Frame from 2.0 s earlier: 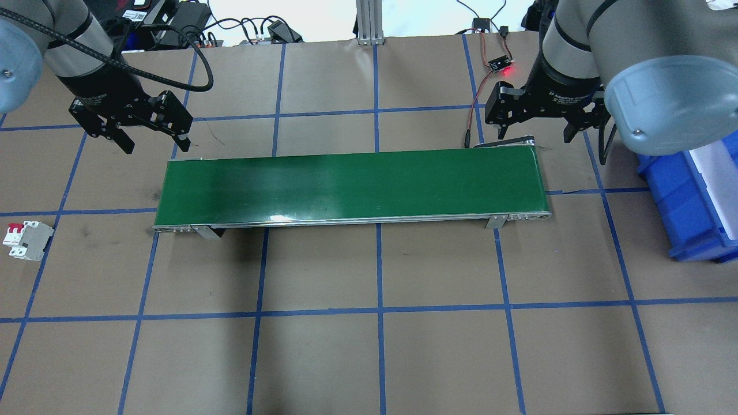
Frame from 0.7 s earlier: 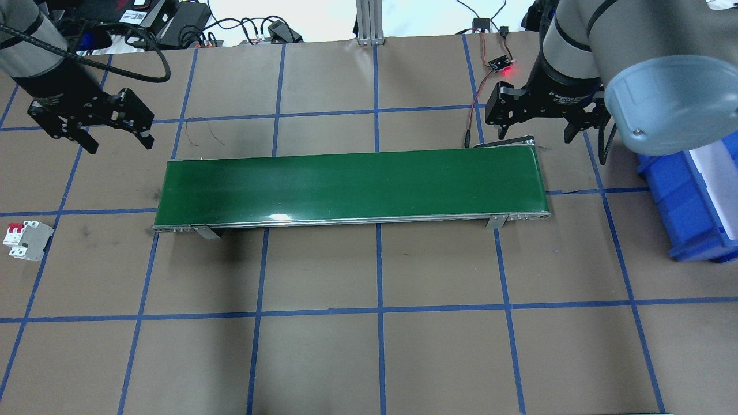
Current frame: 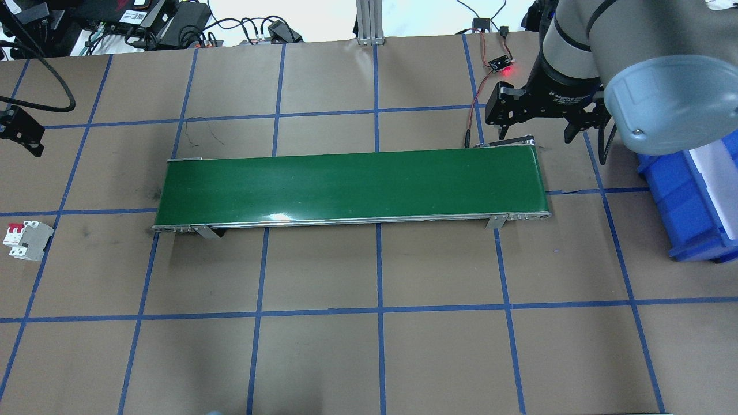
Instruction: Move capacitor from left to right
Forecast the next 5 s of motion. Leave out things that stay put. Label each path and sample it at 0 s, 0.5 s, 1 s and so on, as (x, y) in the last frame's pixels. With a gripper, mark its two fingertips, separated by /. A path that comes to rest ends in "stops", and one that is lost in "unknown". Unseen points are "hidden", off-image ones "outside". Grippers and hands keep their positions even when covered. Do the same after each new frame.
robot's left gripper: outside/(36, 155) outside outside outside outside outside outside outside outside outside outside

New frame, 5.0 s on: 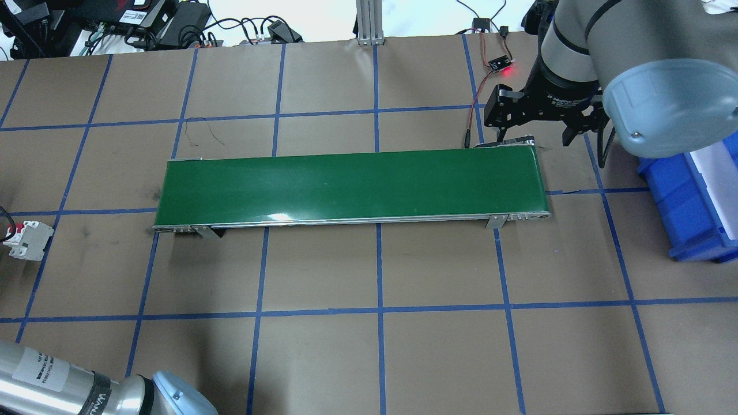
black cylindrical capacitor: hidden hidden hidden hidden hidden hidden hidden (5, 160) (33, 143) (100, 132) (156, 146)
robot's left gripper: outside outside outside outside outside outside outside outside (14, 145)/(33, 145) (98, 128)/(114, 129) (154, 152)/(170, 152)

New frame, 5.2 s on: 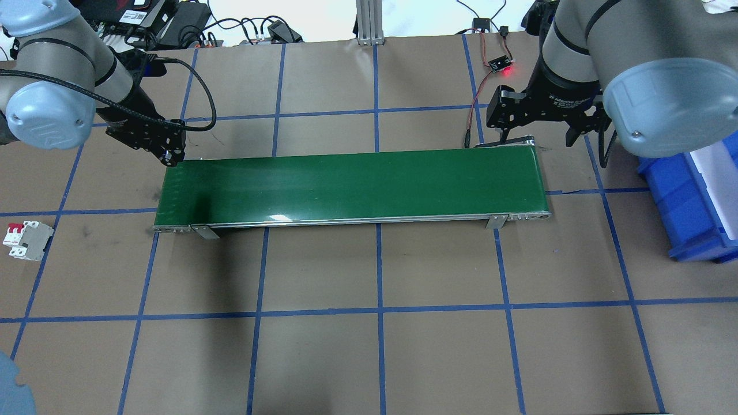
black cylindrical capacitor: (172, 156) (179, 160) (183, 163) (185, 167) (186, 172) (188, 178) (195, 181) (206, 182) (222, 182) (233, 182) (244, 181)
robot's left gripper: (166, 159)/(181, 159) (176, 165)/(191, 165) (178, 167)/(193, 167) (179, 168)/(194, 168) (183, 179)/(198, 178) (183, 184)/(198, 183) (183, 187)/(199, 187) (167, 179)/(204, 178) (158, 172)/(201, 171) (158, 171)/(201, 170) (155, 167)/(198, 165)

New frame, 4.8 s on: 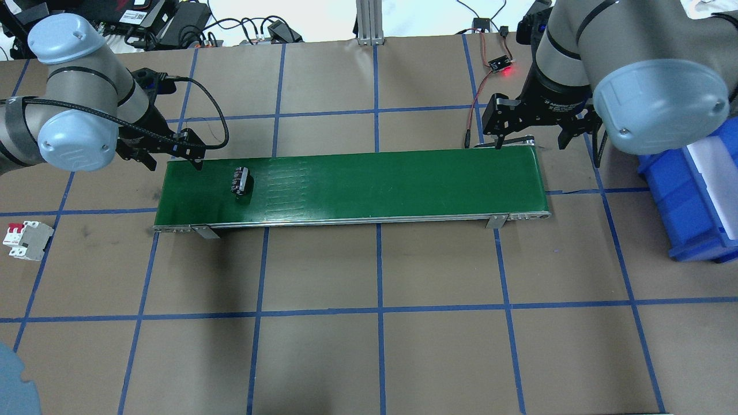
black cylindrical capacitor: (240, 181) (251, 181) (263, 181) (275, 181) (286, 180) (299, 179) (311, 179) (320, 179) (334, 178) (347, 177) (360, 177)
robot's left gripper: (157, 169)/(200, 168) (148, 163)/(193, 161) (122, 146)/(173, 144) (128, 142)/(178, 141) stops
robot's right gripper: (501, 141)/(559, 141) (487, 148)/(543, 151) (484, 145)/(537, 147) (480, 143)/(529, 146) (466, 145)/(510, 145) (455, 154)/(498, 156) (459, 157)/(501, 158) (460, 159)/(503, 159) (458, 163)/(499, 164) (457, 167)/(497, 168) (451, 170)/(489, 172)

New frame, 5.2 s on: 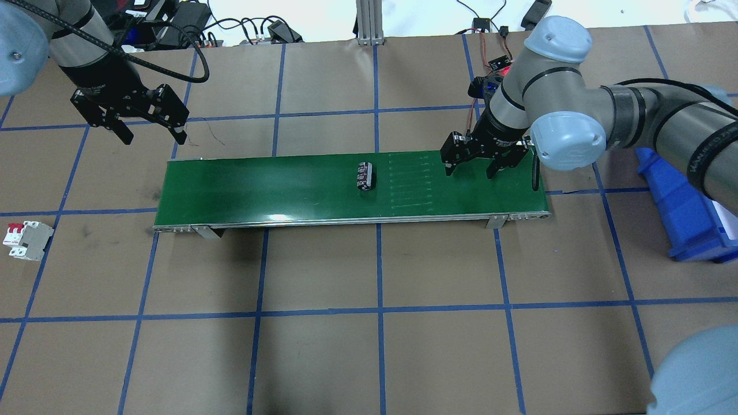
black cylindrical capacitor: (366, 176) (378, 175) (391, 175) (404, 174) (416, 174) (429, 174) (443, 173) (458, 172) (472, 172) (472, 169) (501, 156)
robot's right gripper: (450, 170)/(488, 173) (450, 170)/(488, 173) (450, 170)/(488, 173) (450, 170)/(488, 173) (450, 170)/(488, 173) (450, 170)/(488, 173) (450, 171)/(488, 173) (450, 173)/(487, 176) (455, 176)/(484, 178) (462, 179)/(477, 180) (483, 161)/(499, 161)

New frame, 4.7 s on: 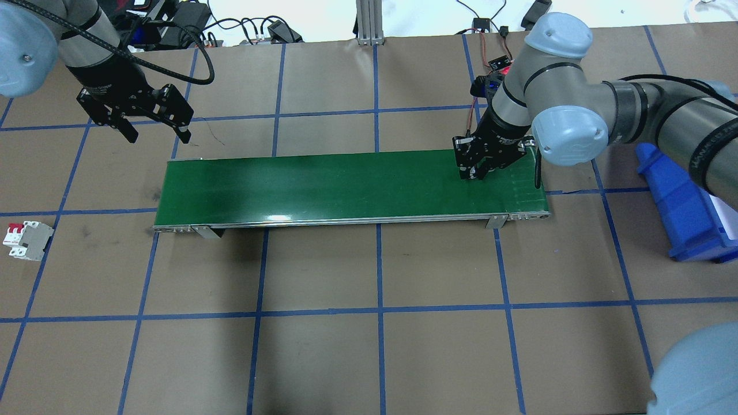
black cylindrical capacitor: (473, 166) (522, 148) (589, 141) (668, 142) (711, 153) (734, 167) (724, 176) (713, 176) stops
robot's right gripper: (464, 173)/(479, 174) (510, 154)/(526, 153) (586, 147)/(602, 145) (667, 150)/(685, 146) (722, 145)/outside outside (725, 181)/outside (716, 170)/(733, 168) (707, 159)/outside (725, 142)/outside (731, 115)/outside

